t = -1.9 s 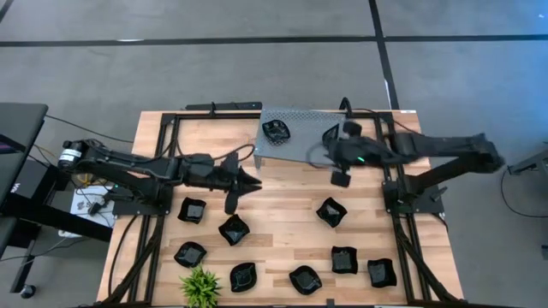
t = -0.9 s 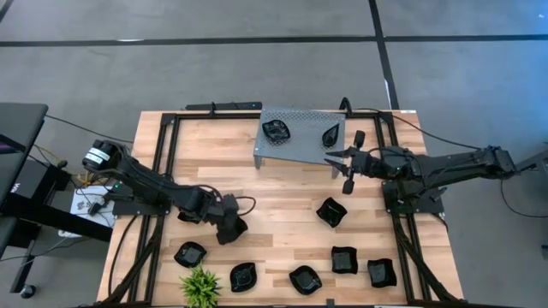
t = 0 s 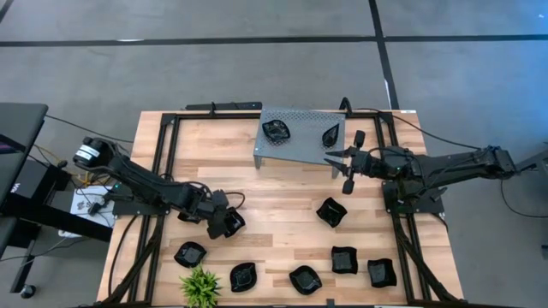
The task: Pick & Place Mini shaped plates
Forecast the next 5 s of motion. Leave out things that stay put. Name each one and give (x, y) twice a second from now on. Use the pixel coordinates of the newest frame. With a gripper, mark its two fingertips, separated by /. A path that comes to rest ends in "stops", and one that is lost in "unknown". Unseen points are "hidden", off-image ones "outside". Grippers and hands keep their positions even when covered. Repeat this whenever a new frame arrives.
black square mini plate: (231, 222) (254, 193) (277, 164) (301, 135) (303, 132) stops
black square mini plate: (192, 210) (192, 210) (192, 210) (192, 210) (192, 210) (192, 210) (192, 210) (192, 210) (202, 208) (228, 203) (274, 183)
robot's left gripper: (219, 212)/(222, 219) (241, 208)/(241, 208) (288, 157)/(288, 157) (299, 125)/(299, 126) (299, 123)/(299, 123) (305, 121)/(305, 127) (277, 192)/(275, 198) (206, 216)/(206, 222) (192, 220)/(192, 225) (198, 224)/(198, 224) (265, 192)/(265, 192)

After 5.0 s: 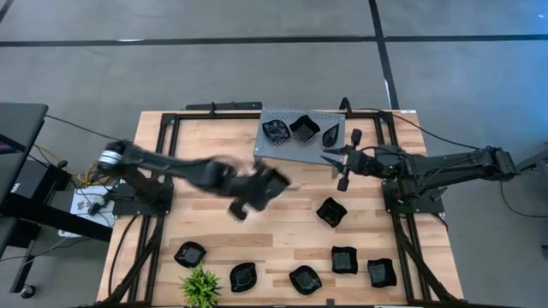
black square mini plate: (274, 183) (301, 135) (305, 127) stops
robot's left gripper: (265, 192)/(265, 192) (286, 135)/(286, 135) (293, 131)/(293, 131) (300, 128)/(297, 132) (301, 150)/(299, 158) (266, 176)/(264, 185) (255, 180)/(253, 189) stops
robot's right gripper: (321, 156)/(322, 151) (326, 161)/(328, 157) (326, 164)/(327, 159) (326, 163)/(327, 159) (325, 166)/(326, 162) (319, 173)/(320, 169) (313, 201)/(314, 192) (329, 226)/(331, 218) (336, 229)/(337, 221) (337, 229)/(337, 221) (337, 224)/(337, 224)

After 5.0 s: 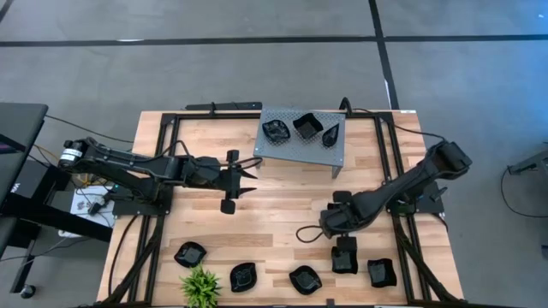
black square mini plate: (339, 210) (316, 174) (310, 118) (308, 122) stops
robot's right gripper: (337, 224)/(337, 224) (321, 190)/(321, 190) (314, 134)/(314, 134) (311, 134)/(311, 134) (310, 137)/(309, 134) (315, 149)/(313, 143) (338, 209)/(339, 203) (342, 273)/(344, 268) (339, 279)/(341, 273) (340, 272)/(341, 266) (340, 274)/(341, 267)

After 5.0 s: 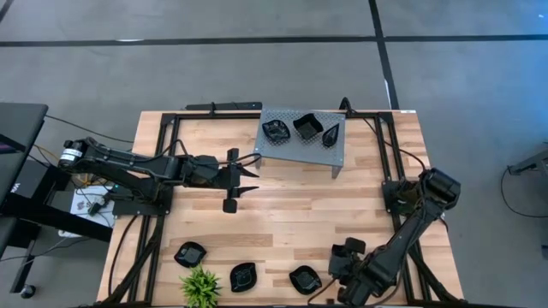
black square mini plate: (344, 258) (344, 258) (348, 255) (334, 204) (322, 167) (316, 148) (309, 129) (307, 121) stops
robot's right gripper: (340, 274)/(341, 267) (338, 277)/(338, 271) (345, 273)/(345, 272) (331, 226)/(331, 225) (318, 159)/(318, 159) (311, 133)/(311, 133) (310, 135)/(309, 134) (311, 131)/(310, 129) (317, 147)/(316, 144) (347, 208)/(347, 205) (371, 258)/(373, 255)

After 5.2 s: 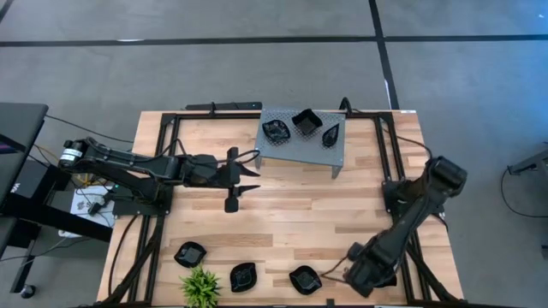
black square mini plate: (382, 273) (382, 273) (382, 272) (383, 266) (383, 256) (333, 196) (316, 132) (312, 119) (309, 119) stops
robot's left gripper: (260, 176)/(260, 185) (264, 168)/(264, 178) (264, 167)/(264, 177) (264, 167)/(264, 177) (264, 167)/(264, 176) (264, 167)/(264, 176) (264, 167)/(264, 176) (264, 167)/(264, 176) (264, 167)/(264, 176) (264, 167)/(264, 176) (273, 188)/(271, 198)
robot's right gripper: (377, 277)/(379, 273) (372, 291)/(376, 286) (380, 293)/(384, 288) (381, 283)/(384, 278) (375, 280)/(375, 280) (335, 212)/(335, 212) (319, 141)/(319, 141) (311, 131)/(310, 131) (313, 126)/(313, 125) (314, 130)/(313, 126) (331, 180)/(330, 176)

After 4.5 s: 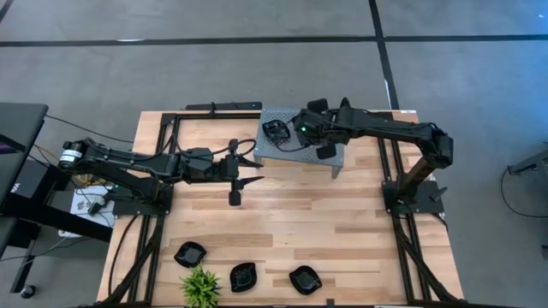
black leaf-shaped mini plate: (190, 254) (190, 254) (190, 254) (190, 254) (190, 254) (190, 254) (220, 240) (257, 183) (267, 124) (272, 122) (276, 128)
robot's left gripper: (264, 167)/(264, 176) (273, 188)/(271, 198) (248, 221)/(248, 226) (198, 235)/(201, 240) (195, 237)/(198, 242) (190, 242)/(192, 247) (212, 238)/(212, 238) (256, 177)/(256, 177) (252, 118)/(252, 118) (261, 121)/(261, 122) (266, 126)/(267, 126)
robot's right gripper: (314, 130)/(313, 126) (331, 180)/(330, 176) (325, 178)/(325, 174) (325, 174)/(325, 170) (325, 174)/(325, 169) (325, 174)/(325, 169) (324, 172)/(324, 168) (323, 171)/(323, 167) (321, 173)/(321, 169) (316, 175)/(315, 171) (316, 174)/(315, 170)

